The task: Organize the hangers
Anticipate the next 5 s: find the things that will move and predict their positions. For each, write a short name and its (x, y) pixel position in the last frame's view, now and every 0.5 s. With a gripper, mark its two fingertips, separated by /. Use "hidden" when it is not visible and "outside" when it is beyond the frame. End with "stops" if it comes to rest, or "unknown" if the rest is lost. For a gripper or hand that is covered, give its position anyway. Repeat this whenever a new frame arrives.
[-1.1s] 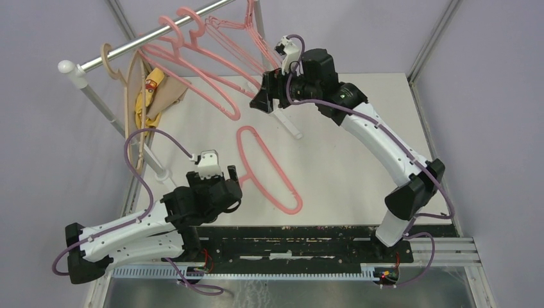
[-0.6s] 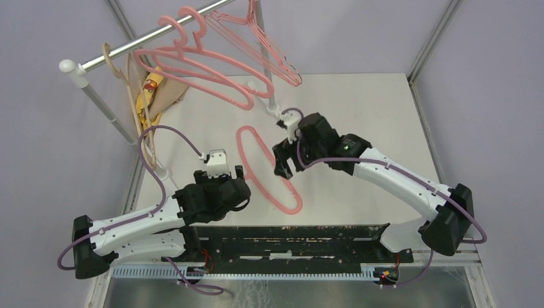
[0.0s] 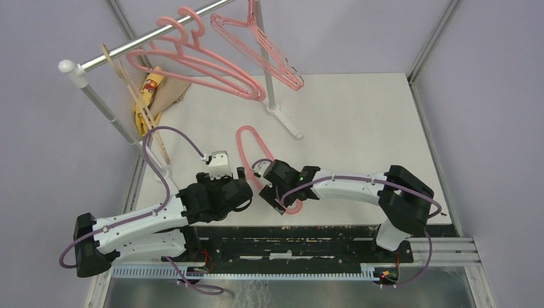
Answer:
pink plastic hanger: (266, 170) (266, 170) (269, 166) (288, 152) (289, 150) (288, 147) (281, 133) (255, 87) (235, 58) (226, 51) (225, 54)
pink plastic hanger: (191, 67) (193, 69) (190, 74) (192, 75) (192, 76) (192, 77) (188, 77) stops
robot's right gripper: (277, 207)/(289, 192) (272, 205)/(280, 194) (276, 194)/(276, 194) (293, 177)/(293, 177) (294, 176)/(294, 176) (298, 169)/(298, 169) (297, 163)/(297, 163) (268, 115)/(268, 115) (242, 79)/(242, 79) (231, 70)/(231, 70) (234, 79)/(236, 81)

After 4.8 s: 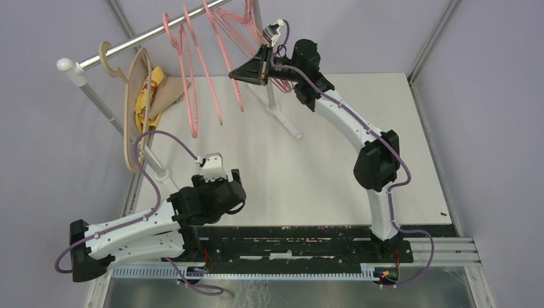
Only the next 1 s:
robot's left gripper: (214, 189)/(239, 185) (216, 189)/(242, 185) (228, 184)/(253, 183)
robot's right gripper: (231, 76)/(231, 76) (250, 89)/(261, 90) (295, 138)/(316, 130)

